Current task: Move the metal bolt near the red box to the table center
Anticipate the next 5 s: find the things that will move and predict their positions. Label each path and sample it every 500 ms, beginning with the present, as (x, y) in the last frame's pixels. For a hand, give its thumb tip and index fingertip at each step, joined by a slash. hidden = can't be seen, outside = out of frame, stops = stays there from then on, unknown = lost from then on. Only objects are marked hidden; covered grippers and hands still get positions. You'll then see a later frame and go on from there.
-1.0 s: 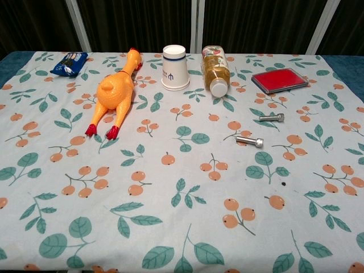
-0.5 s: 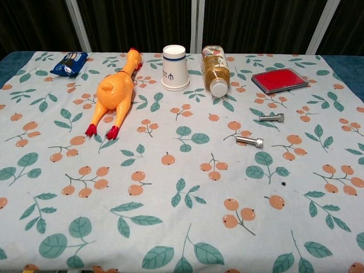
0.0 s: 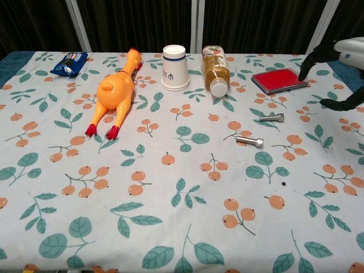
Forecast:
silver metal bolt: (272, 118) (272, 118) (272, 118) (272, 115) (272, 108) (271, 106) (267, 107) (267, 107) (267, 107) (267, 107) hidden
silver and black robot hand: (321, 102)/(300, 80) (270, 115)/(258, 104) (265, 121)/(259, 113) (265, 120)/(261, 116) (270, 111)/(264, 108) (276, 100)/(270, 96) (272, 101)/(266, 99) (276, 89)/(265, 82) (274, 86)/(258, 77) (250, 130)/(236, 124) (247, 138)/(235, 131)

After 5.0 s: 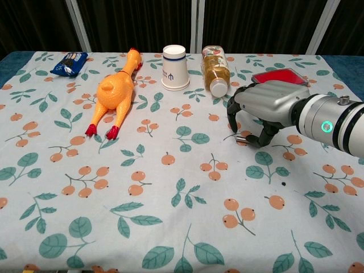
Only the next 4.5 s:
silver metal bolt: (250, 142) (254, 144) (257, 148) (255, 148) (232, 140) (221, 149) (219, 147) stops
silver and black robot hand: (247, 138)/(235, 131) (253, 152)/(242, 142) (256, 156)/(247, 149) (250, 155)/(244, 151) (232, 144)/(225, 139) (224, 148)/(217, 142) (223, 144)/(214, 140) (224, 142)/(210, 135) (245, 123)/(225, 108) (274, 97)/(250, 77)

